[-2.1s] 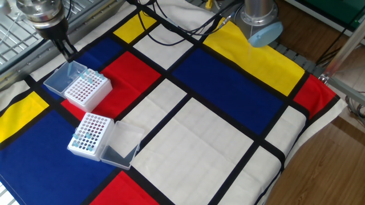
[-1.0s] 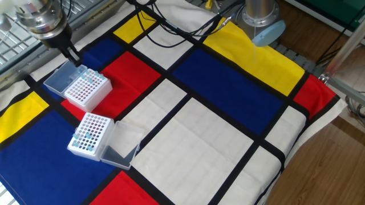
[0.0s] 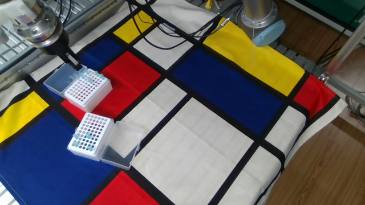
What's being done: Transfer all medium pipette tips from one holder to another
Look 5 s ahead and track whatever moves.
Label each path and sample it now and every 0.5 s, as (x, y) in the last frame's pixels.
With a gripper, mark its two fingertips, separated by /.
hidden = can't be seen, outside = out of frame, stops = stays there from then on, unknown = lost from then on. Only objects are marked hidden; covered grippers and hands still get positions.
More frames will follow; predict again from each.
blue pipette tip: (79, 75) (80, 75) (82, 76) (86, 77) (90, 80) (93, 81) (93, 80) (94, 79) (95, 80) (95, 81) (96, 83)
black two-finger gripper: (77, 70)/(80, 67) (79, 70)/(82, 68) (81, 71)/(85, 68) (85, 73)/(88, 70) (89, 76)/(93, 73) (92, 78)/(95, 74) (93, 75)/(96, 72) stops

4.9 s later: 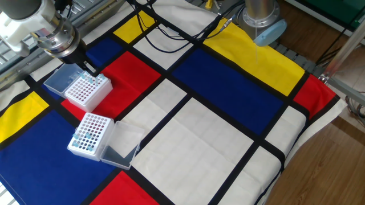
black two-finger gripper: (95, 76)/(98, 73) (94, 76)/(98, 72) (94, 75)/(99, 70) (91, 76)/(97, 71) (89, 78)/(95, 71) (80, 87)/(88, 78) (71, 98)/(80, 90) (67, 105)/(77, 97) (66, 106)/(77, 99) (67, 107)/(77, 99) (70, 110)/(79, 102)

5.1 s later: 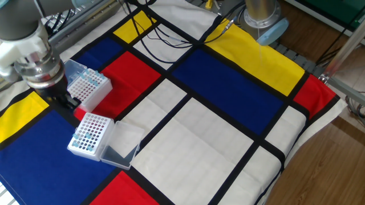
black two-finger gripper: (71, 111)/(80, 103) (77, 120)/(86, 111) (83, 129)/(92, 120) (87, 137)/(98, 127) (87, 139)/(98, 129) (88, 139)/(98, 130) (89, 141)/(100, 131) (89, 141)/(98, 132) (87, 141)/(96, 134) (86, 141)/(93, 135) (84, 138)/(91, 133)

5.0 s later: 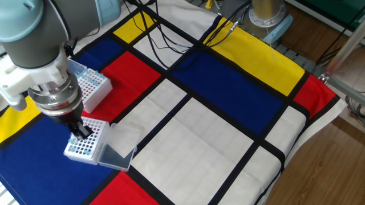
blue pipette tip: (87, 137) (87, 134) (88, 130) (86, 126) (81, 116) (75, 105) (68, 93) (65, 90) (64, 89) stops
black two-finger gripper: (84, 138)/(91, 133) (84, 134)/(92, 129) (86, 131)/(94, 125) (84, 126)/(91, 121) (78, 115)/(85, 110) (71, 103)/(79, 98) (64, 93)/(72, 87) (61, 90)/(69, 83) (60, 89)/(68, 82) stops

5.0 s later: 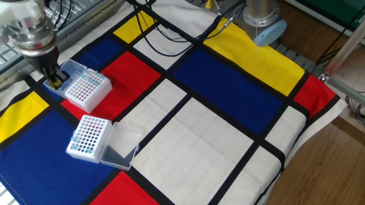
blue pipette tip: (63, 87) (67, 81) (71, 78) (74, 77) (76, 77) (77, 78) (78, 79) stops
black two-finger gripper: (59, 87)/(67, 80) (63, 79)/(71, 72) (67, 77)/(75, 69) (70, 76)/(77, 68) (72, 76)/(79, 68) (72, 77)/(79, 68) (73, 78)/(82, 67) (73, 79)/(82, 66) (72, 82)/(82, 67) (70, 91)/(82, 76) (66, 106)/(79, 92)

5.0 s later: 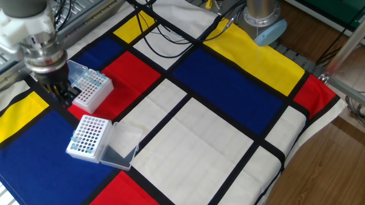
black two-finger gripper: (66, 106)/(79, 92) (64, 113)/(78, 99) (64, 114)/(78, 101) (66, 117)/(80, 103) (72, 126)/(82, 109) (72, 133)/(83, 117) (73, 138)/(85, 123) (74, 140)/(87, 124) (76, 142)/(88, 126) stops

